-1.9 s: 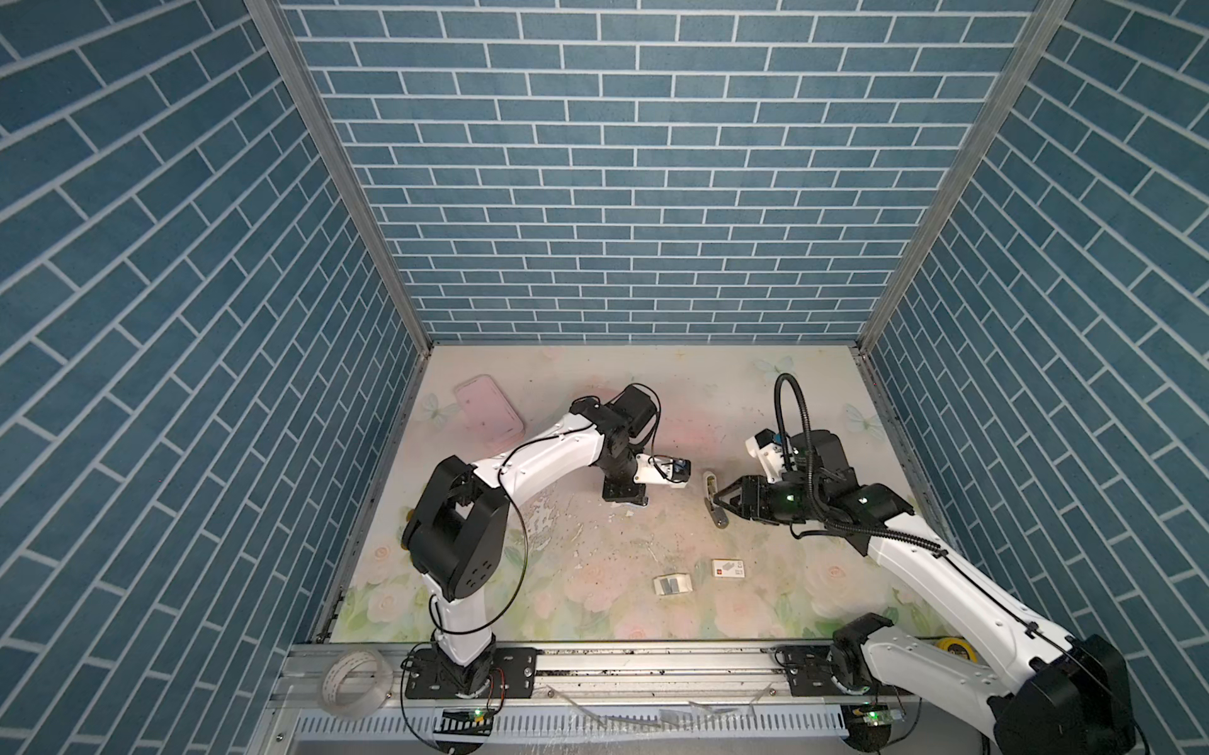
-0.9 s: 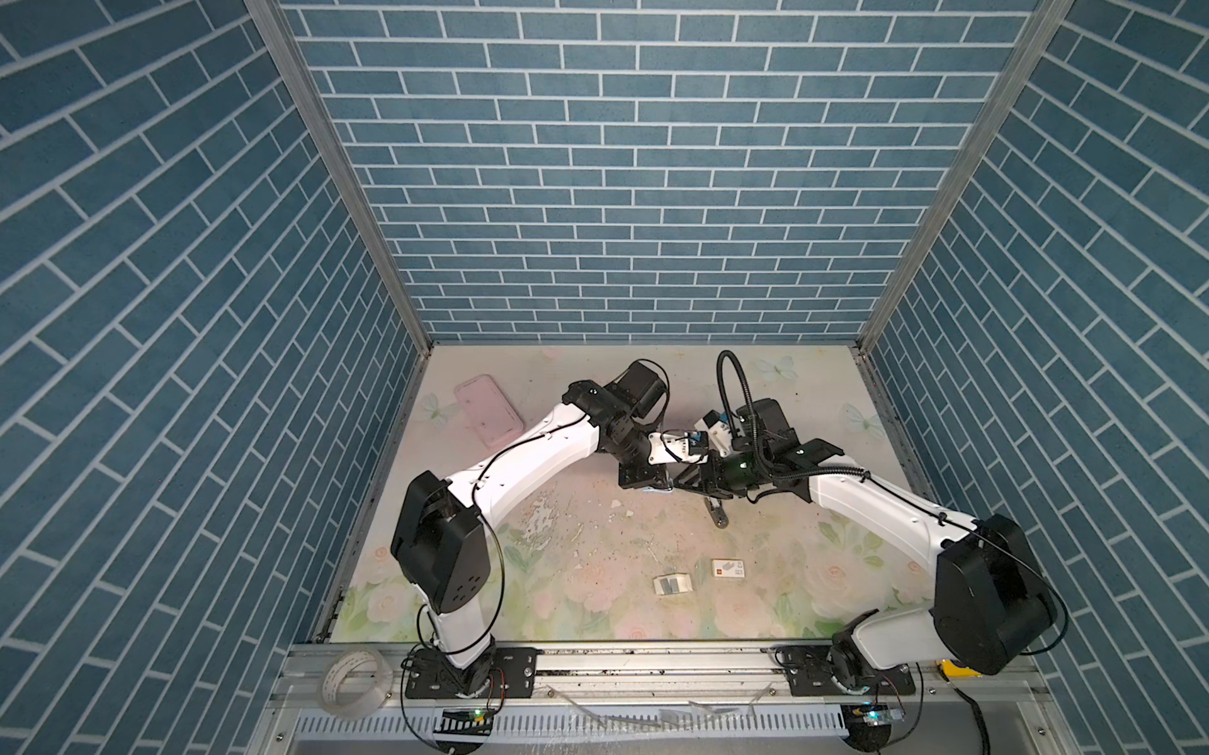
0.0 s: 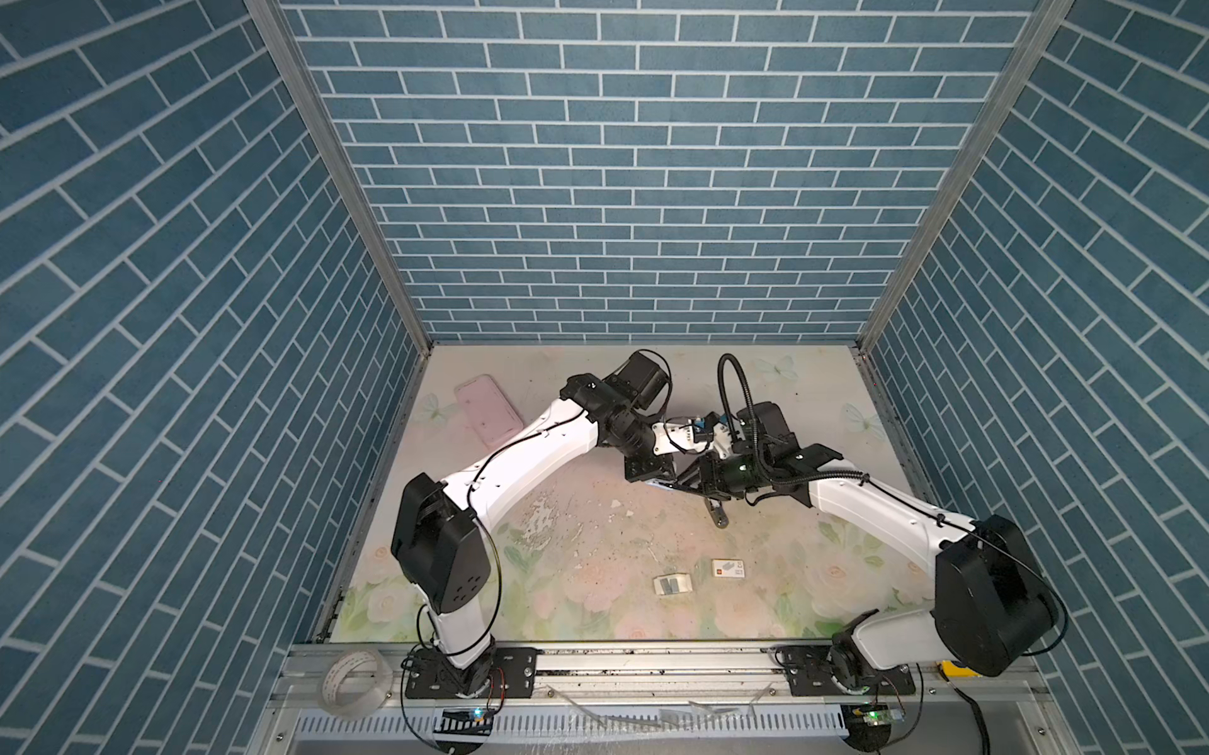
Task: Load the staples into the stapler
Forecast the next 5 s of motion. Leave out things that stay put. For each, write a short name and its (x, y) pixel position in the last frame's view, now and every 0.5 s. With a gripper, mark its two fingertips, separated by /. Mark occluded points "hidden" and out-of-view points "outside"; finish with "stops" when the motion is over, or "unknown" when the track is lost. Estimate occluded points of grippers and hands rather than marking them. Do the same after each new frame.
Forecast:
robot's left gripper: (671, 465)/(672, 478) (681, 463)/(683, 476) (687, 454)/(690, 467) (668, 447)/(672, 459) (682, 444)/(684, 454) (690, 453)/(691, 460) (693, 451)/(695, 458) (695, 446)/(697, 453) (678, 427)/(685, 443) (577, 377)/(604, 403) (567, 386)/(598, 407)
robot's right gripper: (672, 485)/(681, 487) (672, 483)/(679, 486) (669, 479)/(678, 483) (682, 484)/(695, 486) (675, 484)/(684, 481) (668, 477)/(676, 473) (667, 472)/(673, 468) (668, 468)/(671, 465) (671, 471)/(676, 469) (668, 482)/(675, 480) (661, 504)/(670, 501)

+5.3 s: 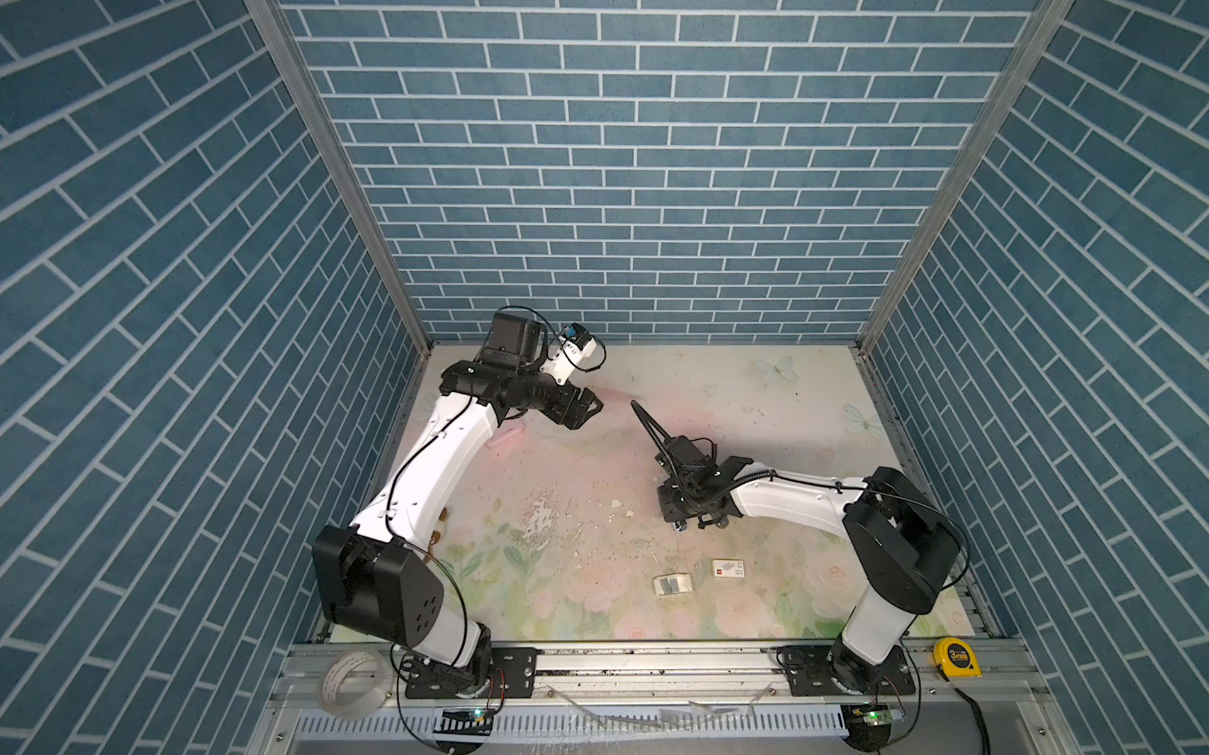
robot's left gripper: (569, 385)/(600, 406) (572, 391)/(602, 412) (570, 398)/(600, 418) (568, 398)/(598, 419) (572, 400)/(601, 421) (573, 401)/(602, 422) (573, 402)/(602, 423) stops
robot's right gripper: (665, 505)/(674, 503) (661, 514)/(677, 511) (664, 507)/(684, 502) (673, 543)/(686, 538) (668, 573)/(679, 570) (668, 579)/(673, 578) stops

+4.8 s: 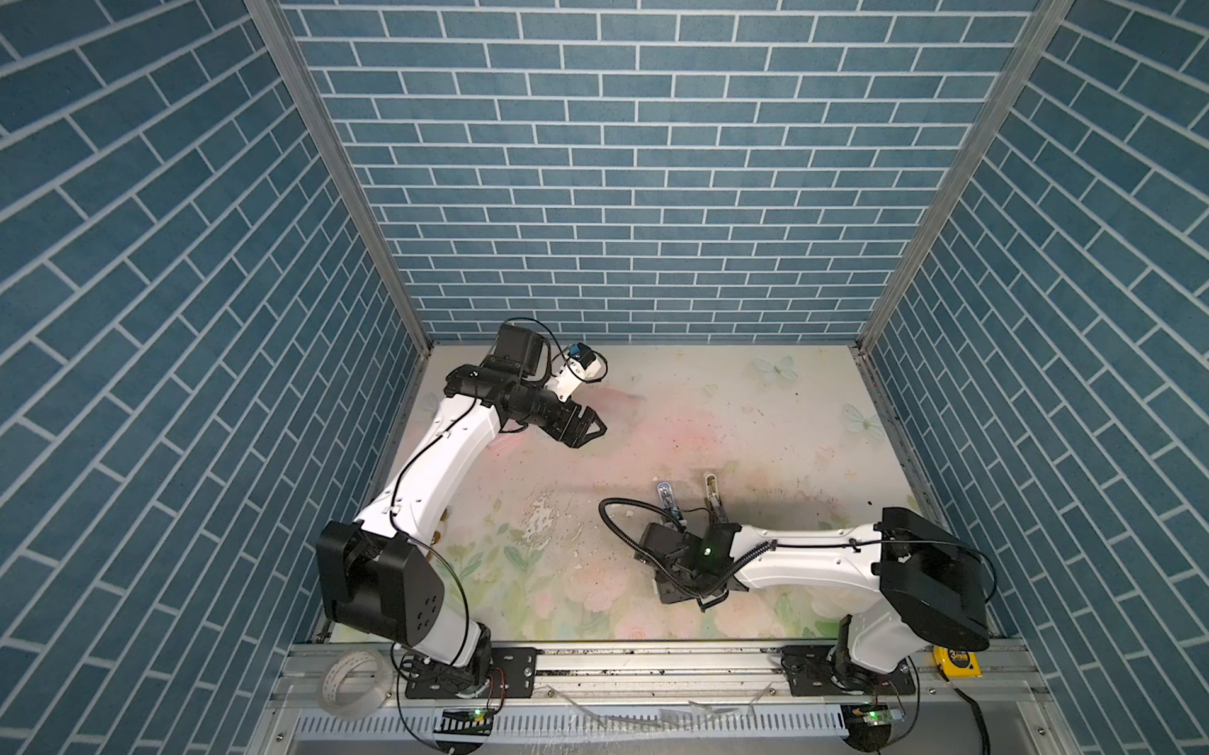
robot's right gripper: (669, 585)/(677, 583) (669, 584)/(677, 582) (669, 584)/(677, 582) (672, 581)/(678, 580) (673, 577)/(678, 575) (676, 560)/(682, 559) (696, 524)/(701, 523) (721, 508)/(726, 507) stops

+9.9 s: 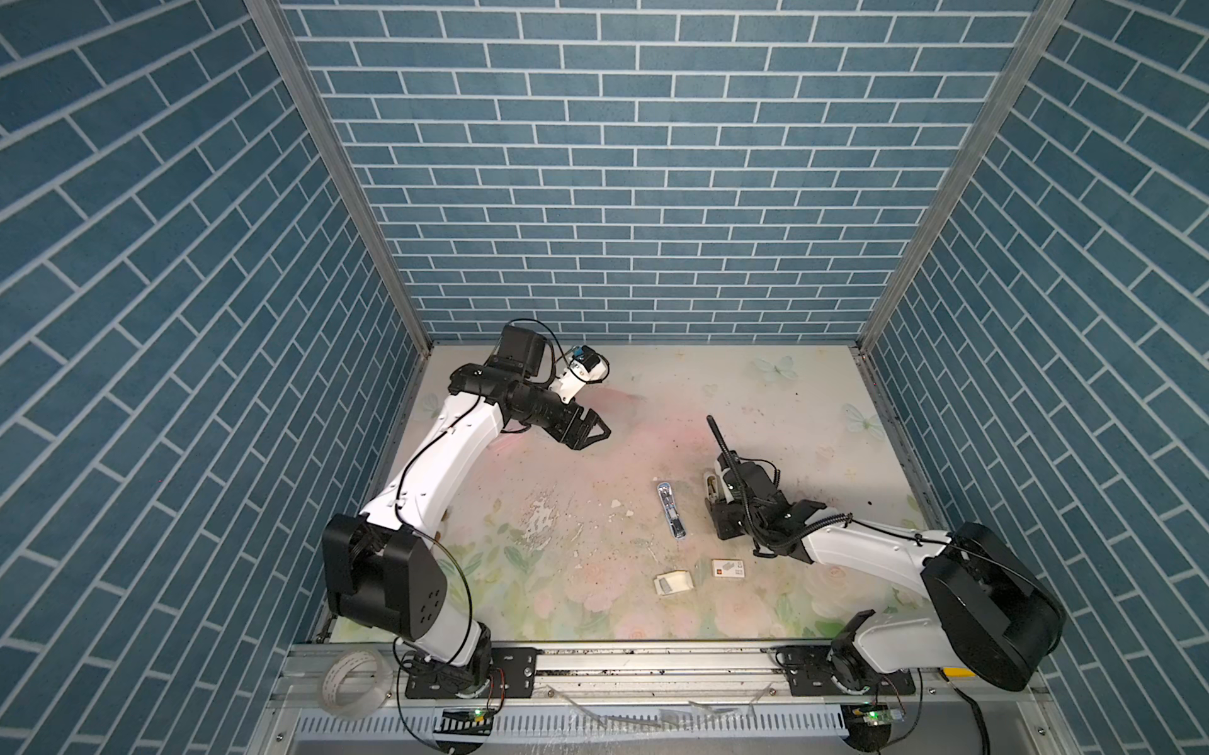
robot's right gripper: (714, 509)/(724, 507) (707, 496)/(721, 492) (699, 502)/(713, 498) (702, 501)/(716, 497) (700, 502)/(714, 499) (700, 503)/(714, 499) (701, 504)/(715, 500) (702, 505)/(716, 502) (704, 505)/(718, 502) (703, 510)/(716, 506) (674, 572)/(685, 567)

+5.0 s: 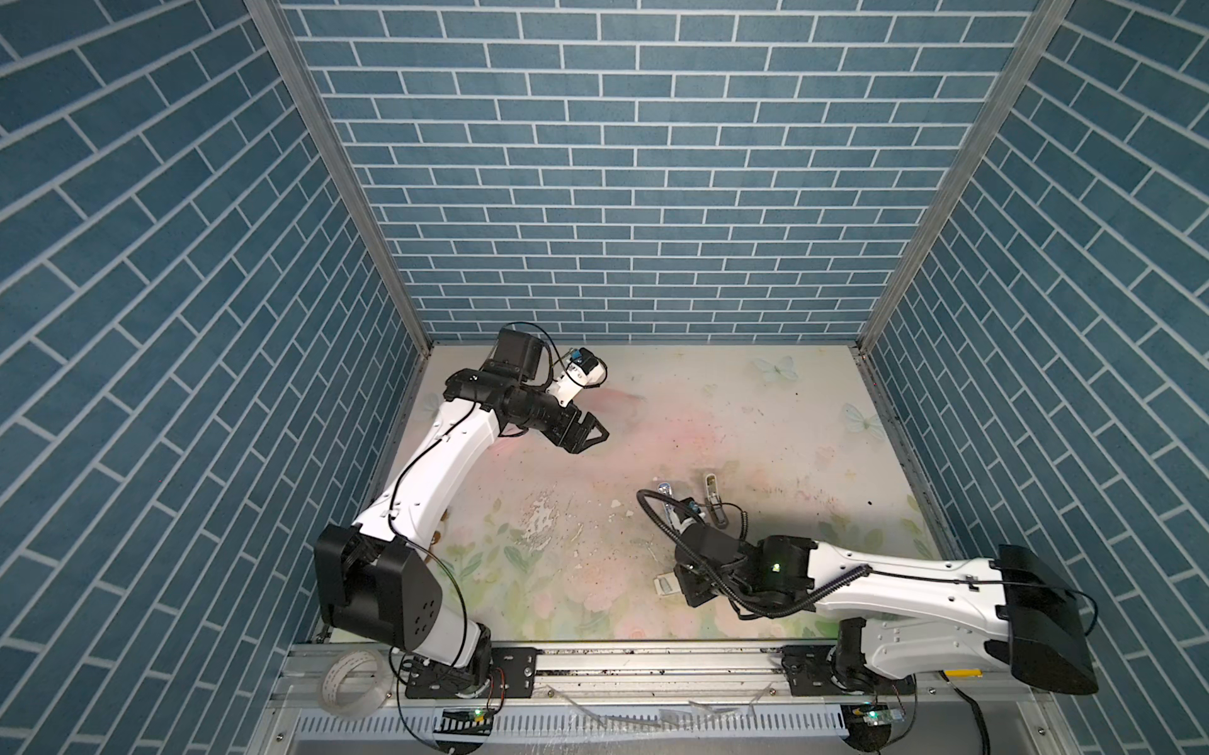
robot's right gripper: (676, 570)/(687, 565) (671, 581)/(679, 577) (665, 585)/(672, 582) stops

